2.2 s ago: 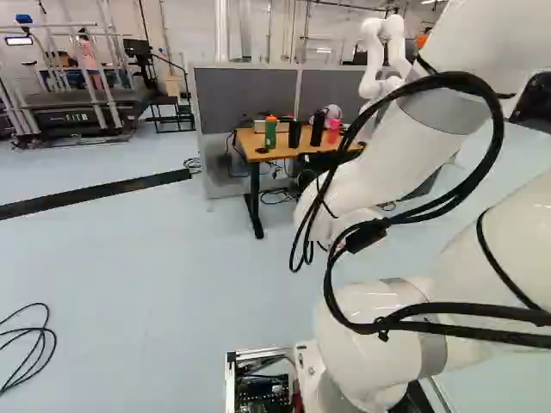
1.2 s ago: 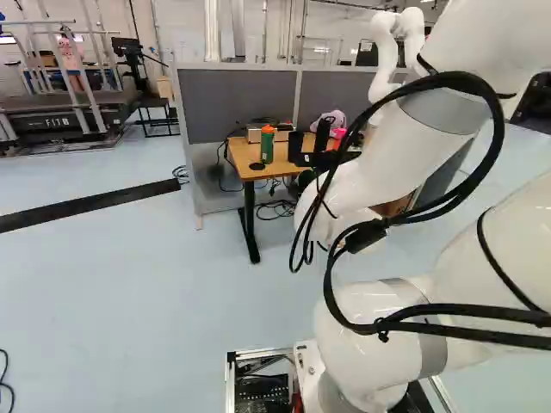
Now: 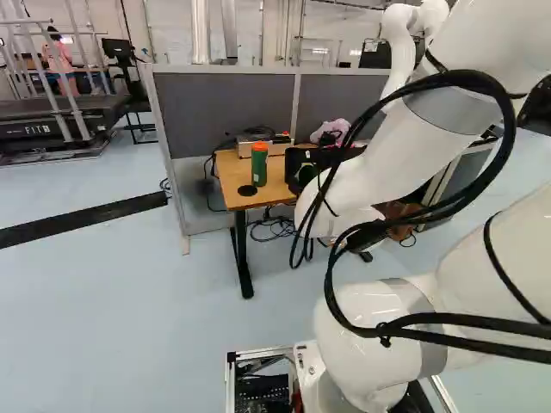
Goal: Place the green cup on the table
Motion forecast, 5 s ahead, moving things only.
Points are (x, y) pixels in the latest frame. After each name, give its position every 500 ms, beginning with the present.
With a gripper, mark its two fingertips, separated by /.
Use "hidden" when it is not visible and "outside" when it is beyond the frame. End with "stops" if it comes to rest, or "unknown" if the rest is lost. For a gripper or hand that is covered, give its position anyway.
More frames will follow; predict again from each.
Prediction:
green cup: (309, 181) hidden hidden hidden hidden hidden hidden hidden (287, 128) (287, 133) (289, 138)
black robot gripper: (296, 178)/(320, 178) (296, 164)/(319, 164) (295, 149)/(317, 149) (293, 135)/(314, 135) (288, 124)/(309, 124) (285, 119)/(304, 120) (282, 120)/(301, 122) (280, 121)/(298, 124) (278, 123)/(296, 126) (279, 127)/(297, 131) (281, 132)/(299, 134)

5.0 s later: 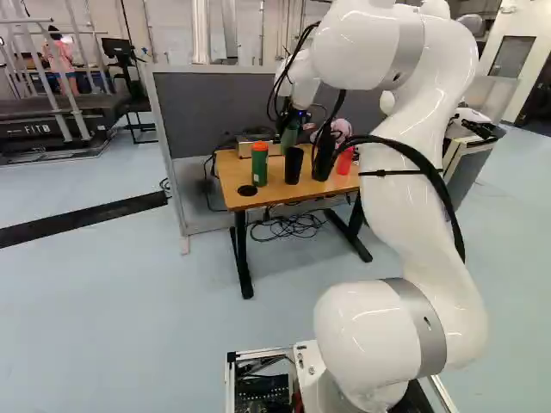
green cup: (289, 138) (290, 141) (290, 147) (290, 152) stops
black robot gripper: (281, 132)/(299, 134) (281, 136)/(300, 138) (281, 141)/(300, 143) (280, 145)/(299, 147) (277, 147)/(301, 149) (275, 143)/(304, 145) (275, 136)/(305, 138) (276, 129)/(306, 131) stops

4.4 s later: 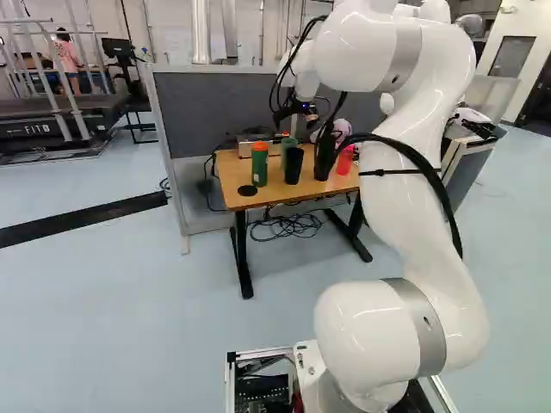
black robot gripper: (277, 126)/(307, 127) (278, 127)/(309, 129) (279, 129)/(311, 131) (279, 131)/(313, 133) (280, 132)/(314, 134) (280, 135)/(315, 136) (280, 140)/(316, 142) (280, 147)/(318, 149) (280, 156)/(320, 158) (282, 167)/(324, 169) (283, 177)/(327, 178)

